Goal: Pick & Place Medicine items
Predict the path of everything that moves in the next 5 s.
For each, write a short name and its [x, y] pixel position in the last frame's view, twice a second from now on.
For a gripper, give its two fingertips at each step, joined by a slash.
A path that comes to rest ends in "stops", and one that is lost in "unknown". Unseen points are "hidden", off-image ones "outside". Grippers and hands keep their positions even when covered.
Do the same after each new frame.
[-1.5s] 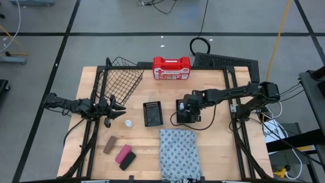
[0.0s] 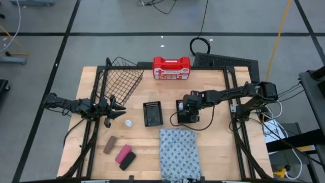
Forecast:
robot's left gripper: [126, 109]/[126, 112] [126, 109]/[126, 112] [126, 109]/[126, 112] [126, 109]/[126, 112] [126, 109]/[126, 112] [126, 109]/[126, 112] [126, 109]/[126, 112] [126, 109]/[126, 112] [126, 109]/[126, 112] [122, 104]/[121, 108] [119, 100]/[118, 103]
robot's right gripper: [188, 110]/[189, 106] [188, 111]/[188, 105] [191, 110]/[191, 103] [195, 107]/[196, 100] [195, 111]/[196, 106] [199, 113]/[199, 107] [204, 111]/[204, 104] stops

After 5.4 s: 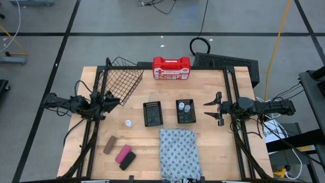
robot's left gripper: [120, 99]/[119, 101] [121, 95]/[120, 96] [128, 98]/[126, 102] [129, 124]/[131, 131] [124, 129]/[128, 134] [122, 131]/[126, 135] [126, 128]/[131, 133] [128, 122]/[133, 126] [130, 118]/[135, 122] [134, 119]/[139, 123] [134, 122]/[138, 126]

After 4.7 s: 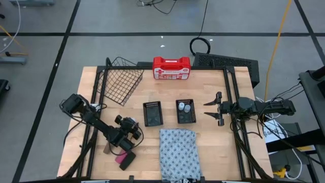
small white medicine bottle: [133, 121] [134, 121] [135, 121] [143, 120] [151, 111] [157, 113] [163, 114] [169, 115] [169, 115] [169, 115] [175, 114]
robot's left gripper: [133, 121]/[138, 125] [134, 122]/[137, 125] [137, 121]/[140, 124] [147, 118]/[149, 123] [155, 110]/[157, 114] [160, 112]/[162, 116] [173, 115]/[174, 119] [171, 115]/[172, 120] stops
robot's right gripper: [204, 112]/[204, 105] [204, 112]/[204, 105] [204, 112]/[204, 105] [204, 112]/[204, 105] [206, 110]/[205, 103] [204, 105]/[203, 99] [186, 109]/[187, 101] [173, 120]/[170, 109] [169, 121]/[167, 112] [169, 118]/[167, 112] [172, 116]/[171, 111]

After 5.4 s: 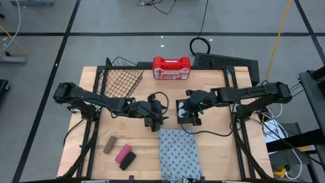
brown bandage roll: [110, 145] [110, 145] [110, 145] [110, 145] [110, 145] [110, 145] [110, 145] [110, 145] [110, 145] [111, 143] [113, 139]
robot's left gripper: [169, 108]/[170, 116] [166, 100]/[168, 108] [166, 99]/[169, 106] [166, 99]/[169, 106] [166, 99]/[169, 106] [151, 104]/[154, 112] [136, 130]/[138, 136] [115, 143]/[120, 145] [104, 150]/[112, 153] [106, 149]/[113, 151] [113, 146]/[118, 148]
robot's right gripper: [181, 114]/[180, 109] [185, 118]/[185, 114] [182, 119]/[182, 115] [183, 119]/[182, 115] [183, 119]/[183, 113] [194, 112]/[195, 105] [198, 108]/[199, 102] stops

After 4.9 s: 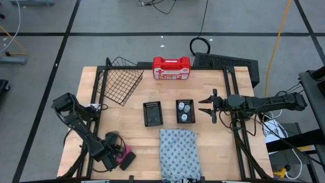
brown bandage roll: [113, 140] [116, 137] [126, 128] [140, 115] [151, 107] [152, 110] [152, 114] stops
robot's left gripper: [111, 146]/[118, 148] [116, 144]/[119, 145] [126, 136]/[128, 137] [142, 123]/[144, 123] [156, 112]/[158, 113] [158, 118]/[160, 118] [158, 118]/[161, 119] [157, 117]/[162, 118] [157, 116]/[162, 118] [157, 113]/[161, 117] [154, 145]/[151, 152]

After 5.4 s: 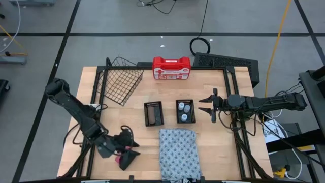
pink bandage roll: [123, 154] [123, 154] [124, 153] [126, 151] [129, 147] [131, 147] [132, 146] [139, 141] [151, 142] [163, 137] [168, 121]
robot's left gripper: [141, 147]/[141, 154] [130, 152]/[134, 157] [118, 158]/[124, 162] [123, 154]/[129, 158] [129, 149]/[133, 153] [128, 149]/[133, 154] [128, 148]/[133, 153] [136, 140]/[142, 144] [152, 147]/[156, 152] [164, 139]/[166, 144] [168, 122]/[172, 126]

